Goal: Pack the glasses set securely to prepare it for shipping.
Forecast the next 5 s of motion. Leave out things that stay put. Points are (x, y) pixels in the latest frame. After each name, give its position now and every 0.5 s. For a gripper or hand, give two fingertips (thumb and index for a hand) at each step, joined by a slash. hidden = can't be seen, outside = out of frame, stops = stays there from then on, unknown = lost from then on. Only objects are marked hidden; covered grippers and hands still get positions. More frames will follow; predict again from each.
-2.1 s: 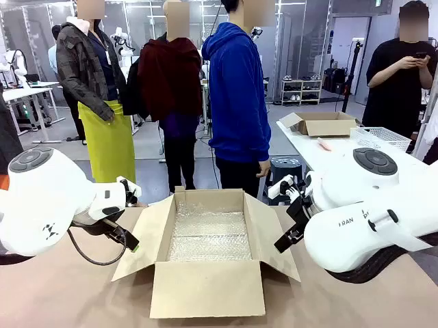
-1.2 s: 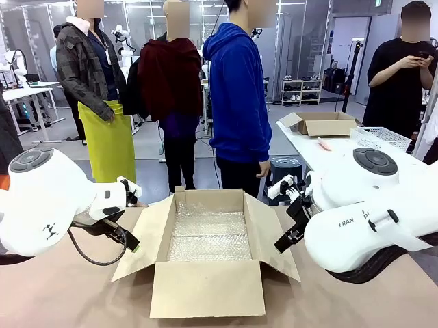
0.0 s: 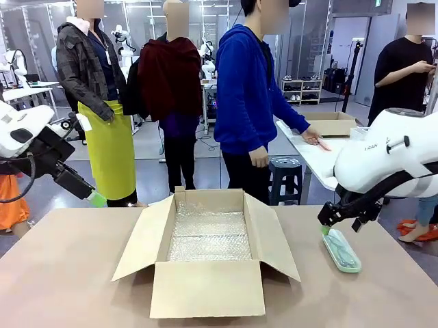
green glasses case: (342, 251) (342, 251) (342, 251) (342, 251) (344, 251) (343, 239) (321, 212) (276, 195) (237, 204) (218, 215) (214, 225)
pink glasses case: (323, 144) (314, 135) (321, 122) (322, 117) hidden (301, 110) (298, 111) hidden hidden hidden hidden
hand on the left: (268, 162)/(264, 167) (349, 138)/(349, 146) outside (372, 123)/(373, 128) (329, 109)/(326, 116) (305, 107)/(302, 114) (302, 105)/(296, 110) outside outside outside (296, 113)/(296, 118)
hand on the right: (322, 137)/(318, 144) outside outside outside outside (289, 111)/(293, 116) (287, 109)/(290, 115) outside outside outside outside
robot's right gripper: (354, 230)/(325, 232) (353, 229)/(325, 230) (356, 243)/(328, 244) (357, 250)/(329, 248) (351, 255)/(334, 254) (350, 246)/(331, 245) (340, 214)/(326, 220) (266, 189)/(264, 200) (227, 196)/(228, 207) (218, 212)/(218, 225) (215, 208)/(214, 223)

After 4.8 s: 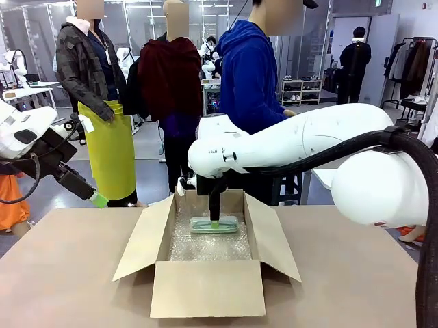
pink glasses case: hidden hidden hidden hidden hidden hidden (255, 164) (266, 163) (276, 162) stops
hand on the left: (296, 113)/(296, 118) outside outside outside (283, 148)/(278, 155) (252, 167)/(248, 173) (257, 169)/(251, 176) (268, 167)/(263, 174) (277, 165)/(273, 172) stops
hand on the right: outside outside outside outside (284, 146)/(285, 154) outside (259, 167)/(262, 173) (271, 165)/(274, 171) (281, 164)/(284, 170) stops
robot's right gripper: (215, 212)/(215, 226) (216, 209)/(215, 223) (216, 210)/(215, 225) (216, 210)/(215, 225) (228, 191)/(223, 205) (257, 195)/(243, 207) (310, 205)/(288, 215) (340, 198)/(314, 207) (338, 205)/(312, 214) stops

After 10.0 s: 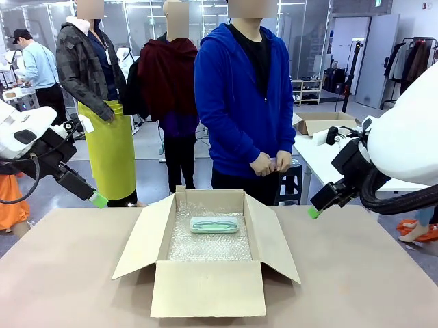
pink glasses case: (272, 163) (272, 163) (272, 163) (274, 163) (274, 163) (275, 163) (277, 163) (283, 161) (282, 170) (289, 184) (304, 206)
hand on the left: (274, 167)/(269, 174) (274, 167)/(269, 174) (274, 167)/(269, 174) (275, 167)/(270, 174) (275, 167)/(270, 174) (276, 167)/(271, 174) (278, 167)/(273, 174) (285, 165)/(279, 172) (284, 169)/(279, 177) (292, 176)/(285, 189) (308, 191)/(300, 209)
hand on the right: (278, 166)/(281, 172) (278, 166)/(281, 172) (278, 166)/(281, 172) (279, 166)/(282, 173) (280, 167)/(283, 173) (281, 167)/(283, 173) (282, 166)/(285, 172) (289, 165)/(292, 170) (296, 162)/(299, 169) stops

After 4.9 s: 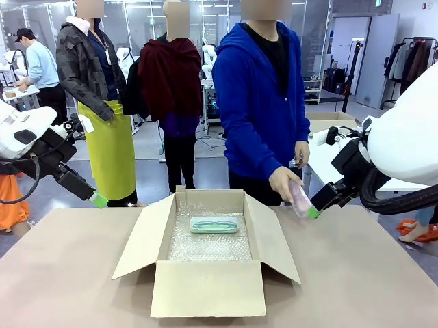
pink glasses case: (298, 198) (328, 237) (335, 244) (335, 244) (335, 244) (335, 245) (335, 245) (336, 239) (337, 223) (288, 215) (238, 207)
clear bubble wrap sheet: (316, 150) (316, 150) (316, 150) (316, 150) (315, 150) (312, 149) (309, 149) (306, 149) (303, 150) (310, 150) (317, 151)
hand on the left: (302, 183)/(293, 201) (333, 225)/(331, 241) (333, 211)/(332, 222) (296, 191)/(292, 200) (278, 175)/(274, 183) (292, 164)/(289, 172) (305, 153)/(304, 162) (314, 151)/(313, 160) (316, 162)/(311, 172) (332, 159)/(330, 168) (347, 156)/(349, 163)
hand on the right: (297, 161)/(300, 168) (289, 162)/(293, 168) (285, 158)/(287, 163) (292, 148)/(293, 154) (296, 141)/(297, 147) (298, 138)/(298, 144) (299, 135)/(299, 141) (304, 131)/(302, 136) (313, 126)/(311, 131) outside outside
robot's right gripper: (338, 205)/(312, 214) (338, 205)/(312, 214) (338, 205)/(312, 214) (355, 222)/(329, 227) (354, 232)/(327, 235) (353, 235)/(326, 237) (349, 245)/(322, 246) (340, 247)/(325, 248) (342, 228)/(324, 229) (329, 195)/(315, 202) (235, 186)/(231, 198)

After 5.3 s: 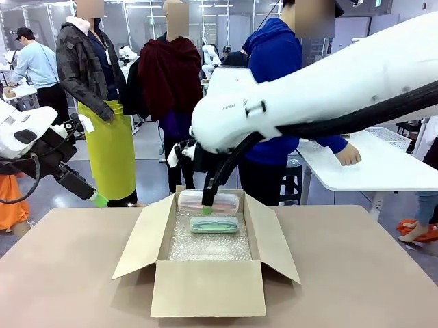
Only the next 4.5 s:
pink glasses case: (208, 202) (206, 228) (214, 244) (216, 249) stops
clear bubble wrap sheet: (322, 152) (323, 157) hidden hidden hidden hidden hidden (318, 164) (307, 160) (309, 160)
hand on the left: (357, 154)/(360, 161) (357, 161)/(360, 168) outside outside outside outside outside (348, 156)/(349, 169) outside (328, 155)/(326, 163)
robot's right gripper: (209, 202)/(205, 214) (207, 227)/(201, 240) (218, 239)/(211, 258) (219, 233)/(211, 252) (218, 236)/(210, 255) (218, 235)/(210, 255) (218, 233)/(210, 253) (257, 207)/(238, 219) (310, 216)/(284, 218) (314, 207)/(289, 208)

